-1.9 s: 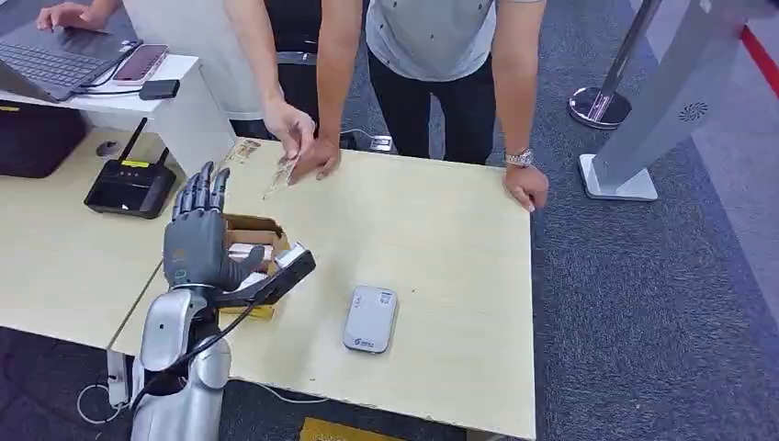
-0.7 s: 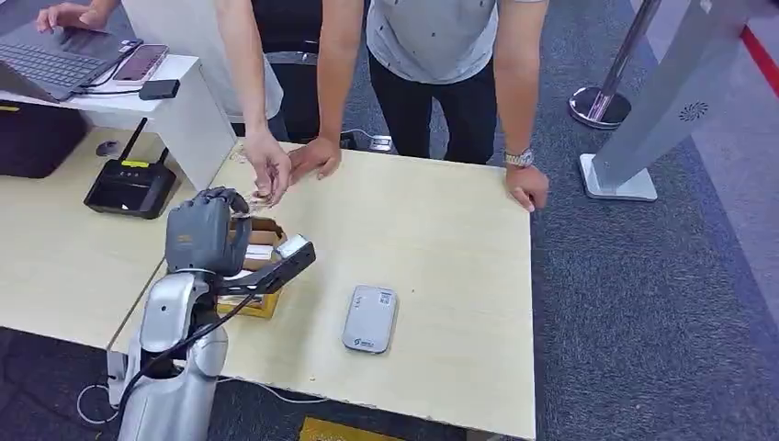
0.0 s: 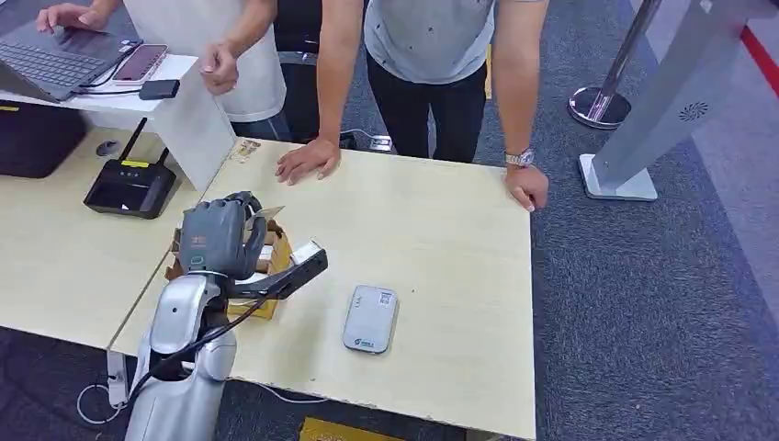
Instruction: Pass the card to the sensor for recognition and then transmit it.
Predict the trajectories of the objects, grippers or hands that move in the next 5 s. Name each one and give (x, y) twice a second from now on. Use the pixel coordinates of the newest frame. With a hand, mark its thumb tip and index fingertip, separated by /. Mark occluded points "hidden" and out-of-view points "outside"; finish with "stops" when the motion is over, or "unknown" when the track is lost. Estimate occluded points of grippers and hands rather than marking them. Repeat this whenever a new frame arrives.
beige printed card: (259, 216) (306, 256) (342, 287) (360, 303) (367, 310) (366, 307) (313, 246) (260, 196) (230, 174) (229, 160) hidden
robot hand: (260, 218)/(257, 206) (307, 257)/(306, 244) (342, 289)/(342, 274) (360, 305)/(362, 291) (371, 312)/(372, 299) (371, 310)/(372, 297) (318, 250)/(316, 237) (264, 201)/(261, 188) (229, 182)/(226, 168) (231, 167)/(227, 154) (272, 169)/(254, 116)
white-shirted person's right hand (as seen): (204, 69)/(207, 78) outside outside outside outside (146, 43)/(155, 65) (145, 47)/(155, 67) (177, 94)/(187, 113) (234, 167)/(242, 185) (241, 156)/(237, 167) (238, 129)/(239, 138)

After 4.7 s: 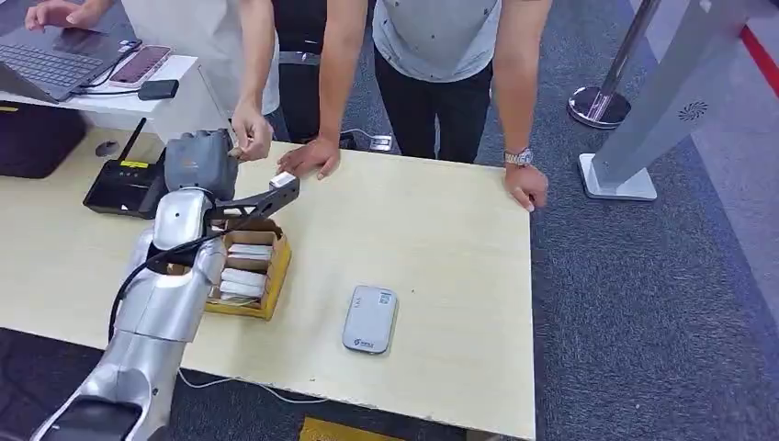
robot hand: (232, 158)/(229, 145) (298, 175)/(271, 97) (289, 227)/(278, 151) (280, 279)/(284, 205) (271, 330)/(291, 259) (259, 323)/(270, 260) (246, 316)/(250, 261) (236, 313)/(235, 261) (235, 322)/(243, 258) (227, 330)/(238, 259) (202, 330)/(206, 258)
white-shirted person's right hand (as seen): (243, 149)/(239, 158) (234, 116)/(240, 124) (233, 127)/(241, 136) (232, 139)/(241, 148) (231, 151)/(242, 160) (232, 154)/(242, 161) (232, 156)/(242, 163) (232, 158)/(242, 164) (231, 159)/(243, 164) (234, 154)/(244, 161) (229, 149)/(236, 157)

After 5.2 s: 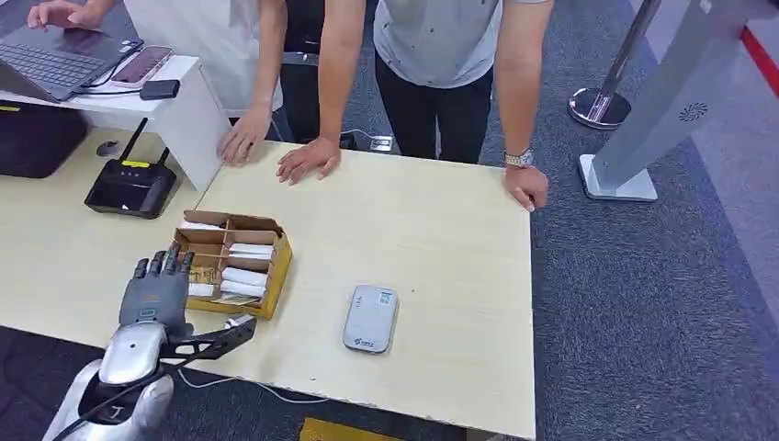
gold card: (200, 277) hidden hidden hidden hidden (230, 239) (211, 174) (194, 155) (223, 149) (239, 148) (246, 151)
robot hand: (190, 326)/(191, 253) (209, 319)/(207, 247) (229, 322)/(229, 250) (230, 302)/(230, 270) (230, 280)/(230, 267) (226, 241)/(226, 229) (197, 177)/(194, 166) (185, 156)/(181, 145) (221, 152)/(217, 141) (247, 155)/(231, 119) (267, 164)/(230, 85)
white-shirted person's right hand (as seen): (219, 151)/(225, 160) (220, 152)/(227, 161) (220, 153)/(228, 162) (220, 154)/(227, 161) (219, 154)/(227, 162) (222, 144)/(234, 157) (224, 108)/(250, 144) (208, 128)/(225, 161) (237, 136)/(237, 156) (249, 139)/(248, 152) (251, 140)/(257, 149)

